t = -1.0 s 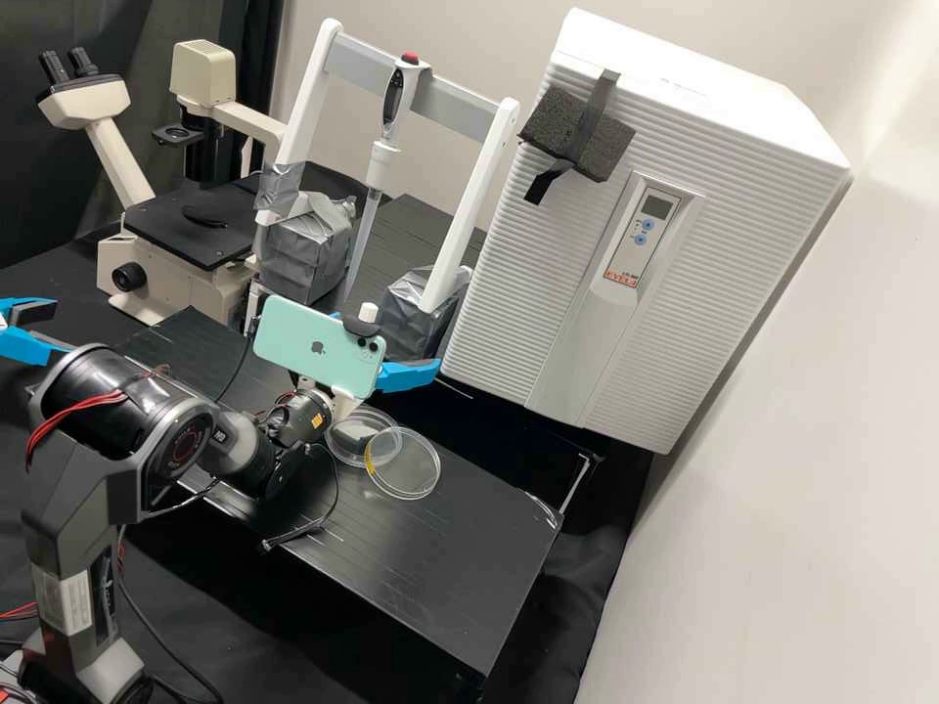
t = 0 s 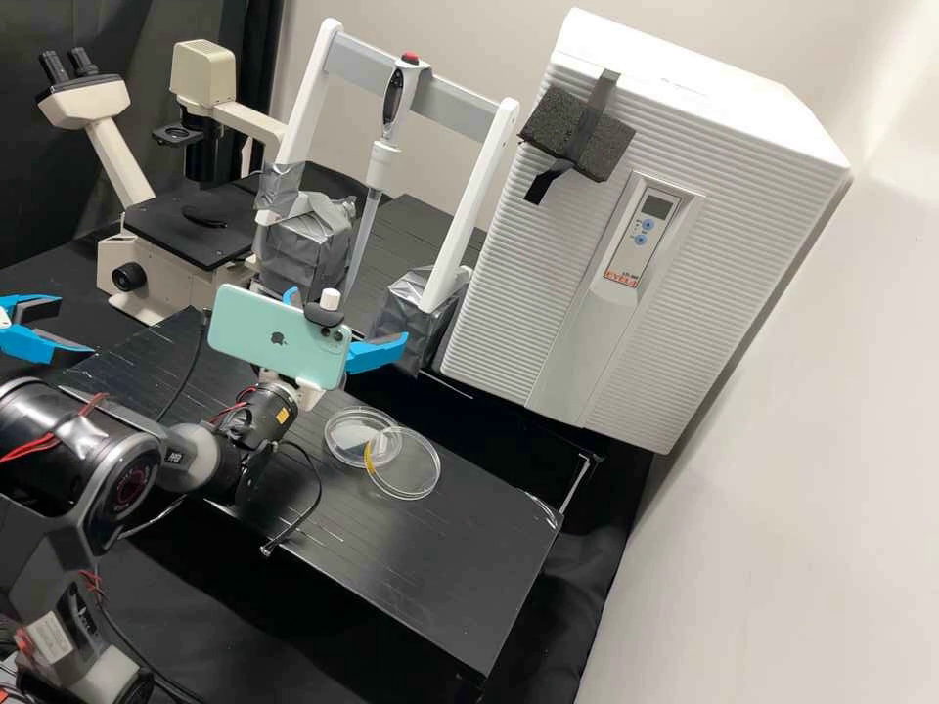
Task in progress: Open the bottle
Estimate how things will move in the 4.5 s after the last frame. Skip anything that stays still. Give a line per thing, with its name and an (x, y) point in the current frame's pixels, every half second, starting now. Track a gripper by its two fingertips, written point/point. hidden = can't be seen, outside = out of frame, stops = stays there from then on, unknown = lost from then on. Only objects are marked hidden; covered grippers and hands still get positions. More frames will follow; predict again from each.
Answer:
robot's right gripper: (405, 345)/(274, 290) (386, 368)/(260, 316) (354, 347)/(322, 333) (351, 346)/(320, 332) (353, 339)/(321, 326) (343, 322)/(311, 310) (343, 312)/(311, 300) (306, 303)/(270, 292) (293, 339)/(258, 329) (336, 378)/(198, 343)

